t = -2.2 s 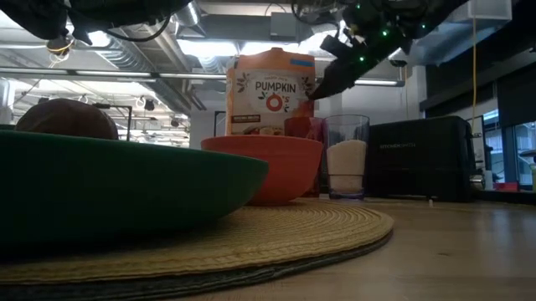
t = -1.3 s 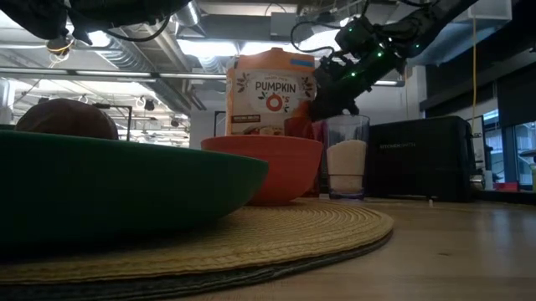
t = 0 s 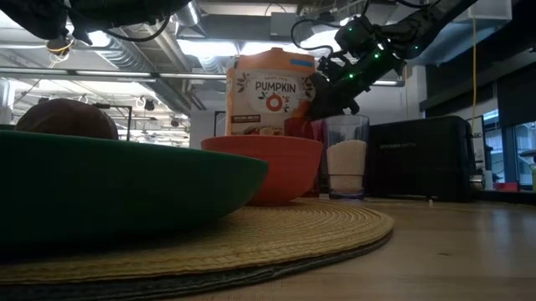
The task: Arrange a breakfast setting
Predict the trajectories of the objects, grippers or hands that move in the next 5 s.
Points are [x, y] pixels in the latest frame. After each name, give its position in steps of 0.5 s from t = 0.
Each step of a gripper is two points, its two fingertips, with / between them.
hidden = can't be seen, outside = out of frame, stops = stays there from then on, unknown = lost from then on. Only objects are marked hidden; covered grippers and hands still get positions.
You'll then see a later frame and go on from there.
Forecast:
metal spoon: hidden hidden hidden hidden hidden hidden hidden [301, 153] [301, 139] [302, 115] [297, 89]
robot's right gripper: [304, 118]/[310, 120] [306, 119]/[313, 121] [300, 114]/[306, 116] [303, 118]/[309, 120] [304, 119]/[310, 121] [304, 122]/[308, 123] [299, 123]/[301, 124] [297, 114]/[298, 115] [299, 97]/[299, 97] [300, 74]/[300, 74] [300, 49]/[300, 49]

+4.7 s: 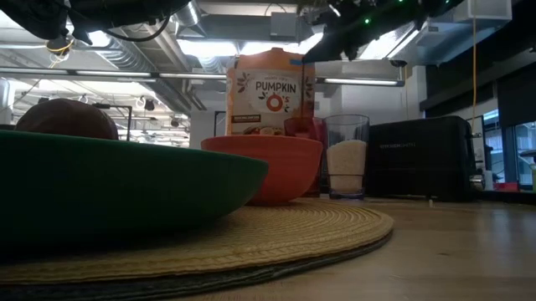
metal spoon: [302, 105] [294, 78] [276, 69] [239, 82] [216, 107] [202, 141] [199, 152] [205, 157] [207, 157] [209, 155] hidden
dark red apple: [67, 144] [67, 144] [67, 144] [67, 144] [67, 144] [67, 144] [67, 144] [88, 148] [93, 150] stops
round woven placemat: [180, 240] [180, 240] [180, 240] [180, 240] [180, 240] [180, 240] [180, 240] [179, 231] stops
robot's right gripper: [302, 61]/[302, 61] [297, 31]/[297, 31] [279, 15]/[279, 15] [249, 29]/[249, 29] [216, 54]/[216, 54] [195, 88]/[194, 88] [192, 93]/[192, 92] [188, 111]/[188, 110] [187, 106]/[187, 106] [192, 108]/[191, 108] [192, 143]/[192, 143]

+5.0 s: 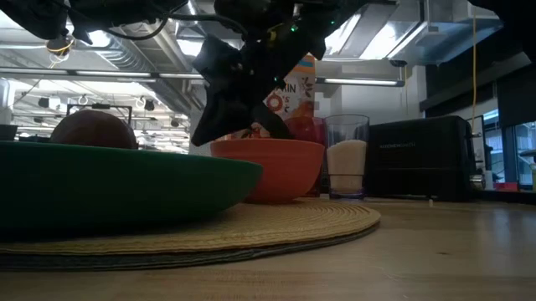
dark red apple: [93, 150] [93, 150] [93, 150] [93, 150] [82, 147] [61, 143] [60, 142] [53, 141] stops
robot's left gripper: outside [193, 5]/outside [201, 72]/[193, 69] [173, 148]/[158, 141] [168, 171]/[143, 168] [176, 168]/[151, 171] [188, 168]/[170, 169] [156, 196]/[140, 195] [166, 189]/[159, 189] [211, 160]/[209, 160] [212, 180]/[208, 181]
robot's right gripper: [192, 143]/[192, 143] [199, 121]/[199, 121] [226, 118]/[226, 118] [228, 117]/[228, 117] [232, 121]/[232, 120] [234, 123]/[234, 122] [236, 140]/[235, 140] [231, 148]/[231, 148] [234, 161]/[234, 161] [236, 127]/[236, 127] [270, 107]/[270, 107]

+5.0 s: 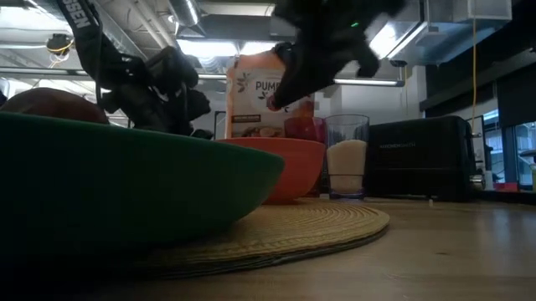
robot's left gripper: [212, 180]/[208, 181] [216, 178]/[212, 182] [227, 167]/[224, 171] [231, 160]/[230, 161] [233, 164]/[233, 164] [236, 181]/[236, 181] [232, 185]/[231, 186] [224, 193]/[223, 193] [211, 191]/[211, 192] [217, 172]/[217, 172] [207, 191]/[207, 191]
robot's right gripper: [270, 107]/[270, 107] [273, 104]/[273, 104] [247, 188]/[248, 189] [258, 214]/[258, 214] [258, 216]/[259, 216] stops

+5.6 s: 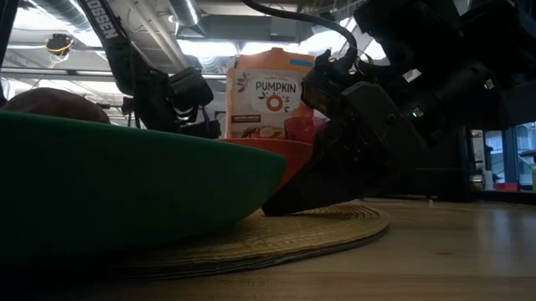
robot's left gripper: [207, 197]/[207, 197] [205, 199]/[205, 199] [203, 195]/[203, 195] [211, 188]/[211, 188] [220, 134]/[220, 134] [197, 73]/[197, 73] [183, 43]/[183, 43] [152, 43]/[152, 43] [148, 43]/[148, 43] [148, 76]/[148, 76] [147, 74]/[147, 74]
robot's right gripper: [261, 219]/[261, 219] [261, 219]/[261, 219] [261, 220]/[261, 220] [261, 220]/[261, 220] [263, 181]/[263, 181] [278, 78]/[278, 78] [265, 27]/[265, 27] outside outside [422, 43]/[422, 43] [420, 76]/[420, 76]

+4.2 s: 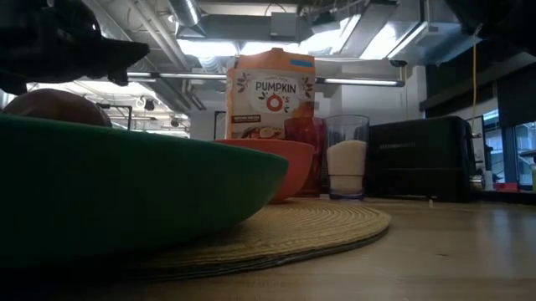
robot's left gripper: [149, 48]/[149, 48] [148, 76]/[148, 76] [141, 85]/[141, 85] [136, 110]/[136, 110] [134, 121]/[134, 121] stops
robot's right gripper: outside [426, 42]/[426, 42] [420, 81]/[420, 81] [415, 130]/[415, 130] [404, 93]/[404, 93] [421, 70]/[421, 70] [424, 87]/[422, 87] stops

